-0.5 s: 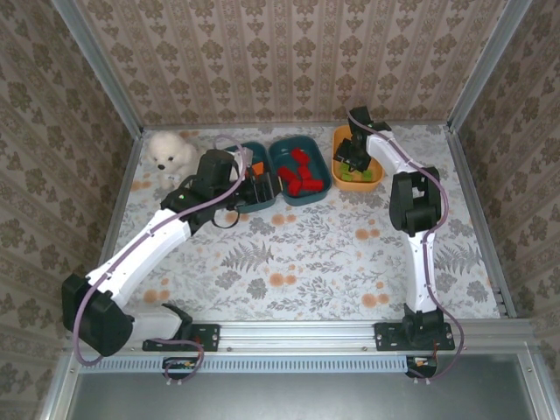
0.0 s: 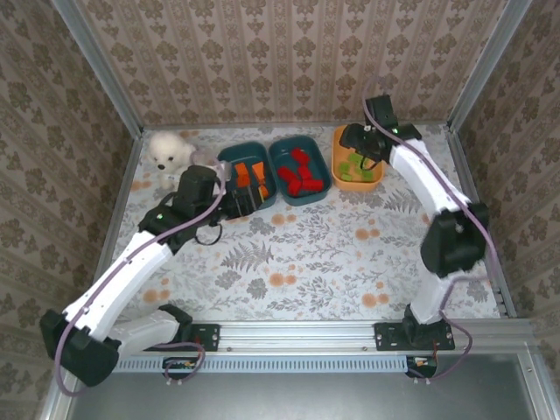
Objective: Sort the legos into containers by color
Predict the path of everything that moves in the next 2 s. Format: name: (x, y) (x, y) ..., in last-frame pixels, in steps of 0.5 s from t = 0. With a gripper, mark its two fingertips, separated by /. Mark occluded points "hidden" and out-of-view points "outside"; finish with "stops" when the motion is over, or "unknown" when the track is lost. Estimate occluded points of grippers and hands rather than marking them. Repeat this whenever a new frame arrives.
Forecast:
robot's left gripper: (236, 201)/(258, 196) (170, 241)/(201, 224) (136, 228)/(167, 216) (161, 202)/(191, 198) (163, 204)/(193, 201)
robot's right gripper: (346, 141)/(365, 149) (358, 194)/(390, 202) (385, 199)/(419, 204) (386, 191)/(417, 195) (382, 190)/(413, 193)

